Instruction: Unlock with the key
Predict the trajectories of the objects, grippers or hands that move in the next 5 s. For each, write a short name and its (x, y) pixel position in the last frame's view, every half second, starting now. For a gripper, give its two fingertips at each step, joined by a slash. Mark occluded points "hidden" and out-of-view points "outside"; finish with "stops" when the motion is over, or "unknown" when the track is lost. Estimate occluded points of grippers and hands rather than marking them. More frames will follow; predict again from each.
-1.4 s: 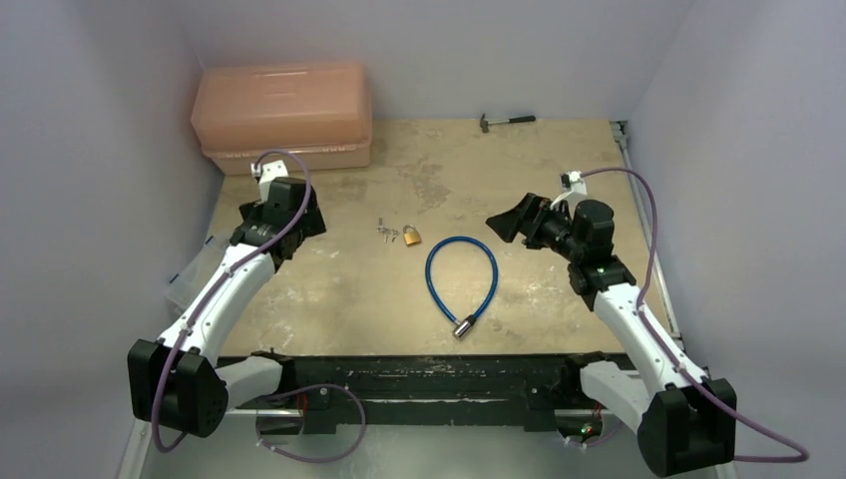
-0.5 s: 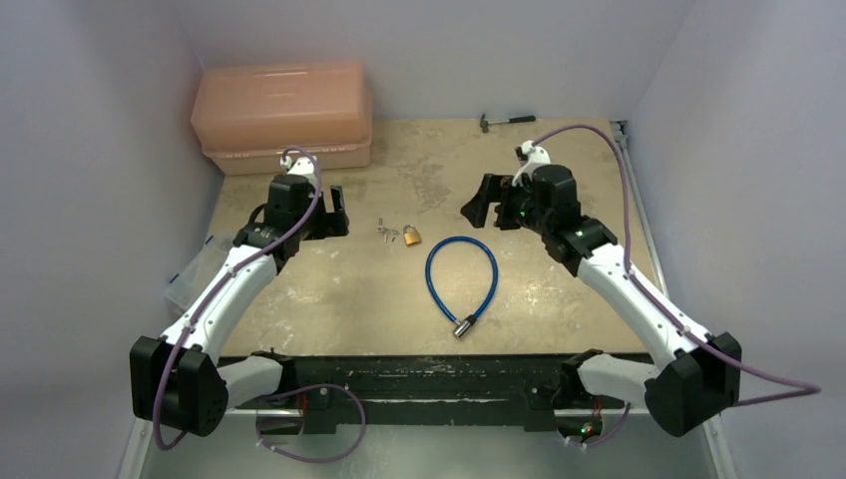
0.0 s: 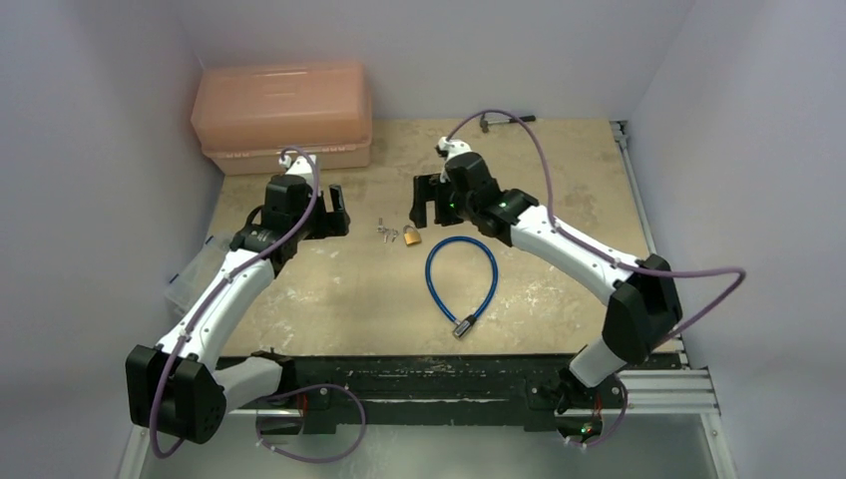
small silver key: (393, 234) (393, 234) (393, 234) (393, 234) (393, 234) (393, 234) (400, 239) (404, 232) (412, 238) (424, 237) (425, 233)
robot's left gripper: (314, 221)/(348, 219) (313, 218)/(345, 216) (313, 218)/(345, 216) (314, 218)/(344, 216) (314, 218)/(344, 216) (314, 218)/(344, 216) (321, 219)/(349, 218) (343, 224)/(367, 224) (367, 237)/(381, 229) (404, 232)/(418, 233) (410, 231)/(414, 224)
robot's right gripper: (413, 215)/(448, 209) (384, 217)/(407, 211) (384, 230)/(398, 223) (386, 231)/(398, 225) (389, 230)/(397, 226) (393, 228)/(395, 227) (402, 232)/(403, 232) (402, 220)/(403, 220) (416, 232)/(417, 232) (427, 226)/(428, 226) (432, 235)/(432, 234)

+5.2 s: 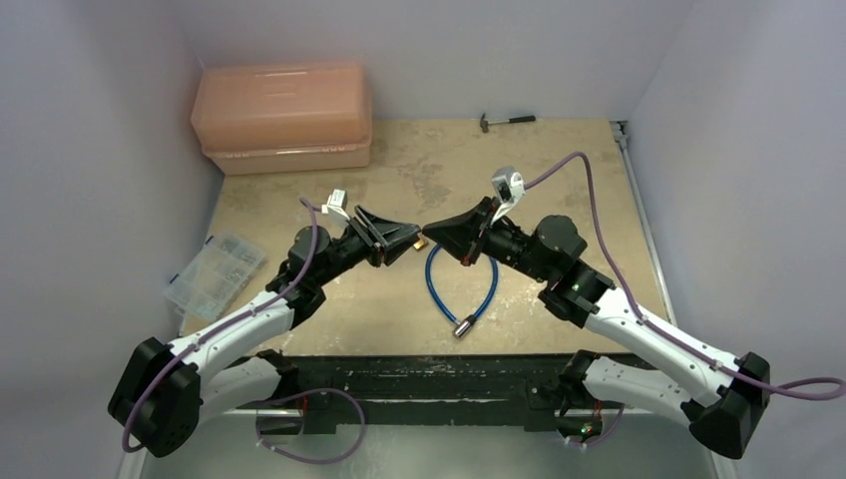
robot's left gripper: (416, 236)/(418, 226) (417, 233)/(417, 225) (422, 235)/(420, 224) (424, 237)/(422, 225) (423, 234)/(422, 229) (420, 235)/(420, 233) (417, 217)/(418, 216) (425, 223)/(425, 223) (429, 229)/(429, 230) stops
robot's right gripper: (425, 227)/(425, 226) (422, 218)/(423, 218) (422, 220)/(423, 219) (417, 226)/(418, 225) (417, 229)/(418, 228) (420, 244)/(420, 243) (425, 267)/(435, 252) (421, 271)/(430, 254) (422, 262)/(430, 247) (421, 253)/(424, 248) (422, 248)/(422, 247)

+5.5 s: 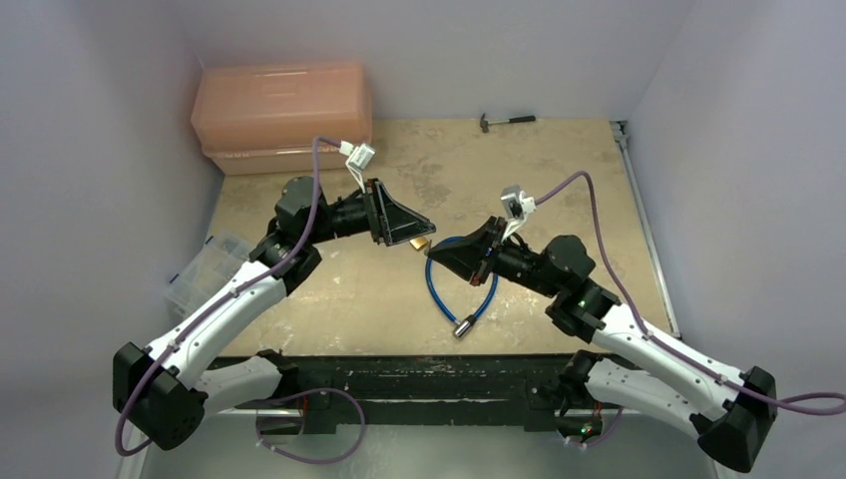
small silver key: (430, 246) (440, 252) (446, 246) (449, 238) (449, 238) (448, 237) (448, 236) (447, 234) (452, 222) (448, 216) (449, 215)
robot's left gripper: (429, 221)/(434, 225) (415, 219)/(428, 219) (421, 231)/(434, 226) (437, 232)/(448, 227) (437, 232)/(449, 226) (444, 233)/(451, 229) (446, 233)/(448, 232) (447, 230)/(449, 230) (450, 214)/(452, 214) (447, 206)/(448, 206) (448, 203)/(450, 204)
robot's right gripper: (430, 251)/(430, 249) (441, 257)/(442, 256) (448, 241)/(449, 240) (453, 239)/(455, 238) (452, 240)/(454, 239) (449, 244)/(450, 243) (449, 242)/(451, 241) (440, 248)/(460, 235) (445, 232)/(464, 221) (446, 227)/(455, 218) (447, 223)/(453, 217)

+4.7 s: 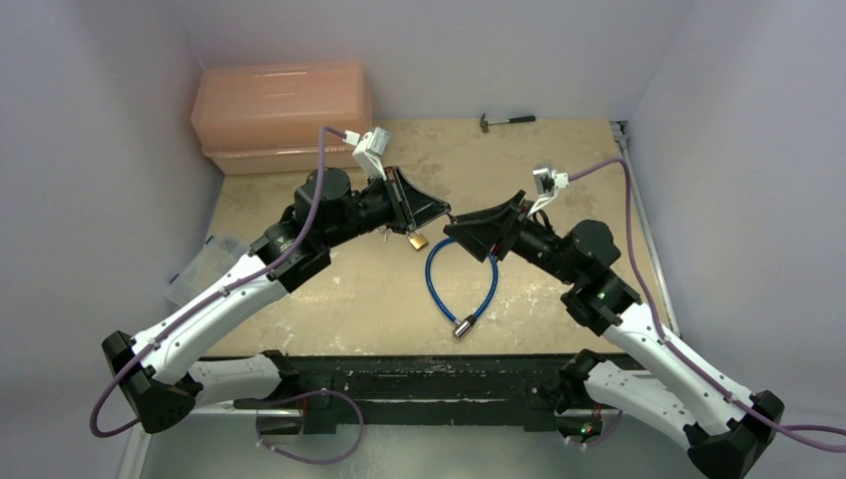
small silver key: (449, 216) (449, 214) (447, 214) (457, 221) (473, 232) (484, 243) (491, 253) (492, 257) stops
robot's left gripper: (448, 205)/(449, 205) (447, 203)/(448, 203) (446, 202)/(447, 202) (420, 206)/(452, 207) (391, 231)/(426, 224) (395, 239)/(425, 230) (403, 245)/(426, 235) (403, 244)/(423, 235) (404, 243)/(421, 236) (409, 239)/(418, 235) (406, 247)/(417, 242)
robot's right gripper: (446, 226)/(455, 217) (449, 221)/(452, 217) (451, 220)/(452, 218) (461, 224)/(462, 223) (474, 234)/(476, 234) (486, 249)/(489, 249) (494, 254)/(497, 254) (495, 257)/(497, 257) (496, 260)/(499, 260) stops

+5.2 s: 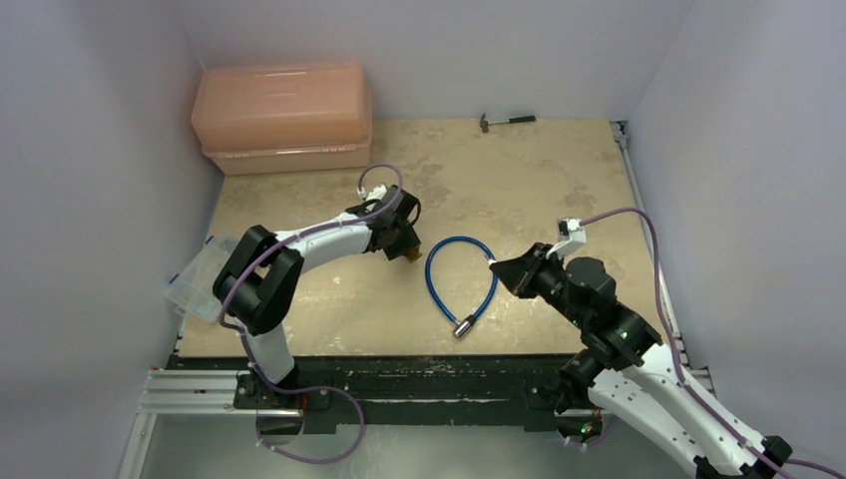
brass padlock: (411, 250) (412, 245) (408, 237) (394, 233) (394, 233) (398, 230) stops
small silver key: (488, 262) (468, 263) (461, 257) (462, 251) (446, 248) (428, 245) (411, 242) stops
robot's left gripper: (404, 251)/(415, 245) (407, 244)/(417, 236) (406, 236)/(414, 227) (388, 233)/(396, 224) (391, 230)/(399, 220) (397, 222)/(404, 212) stops
robot's right gripper: (492, 264)/(494, 264) (472, 266)/(475, 266) (466, 254)/(468, 255) (469, 256)/(472, 257) (443, 249)/(445, 249) (421, 255)/(424, 255) (415, 246)/(417, 246) stops

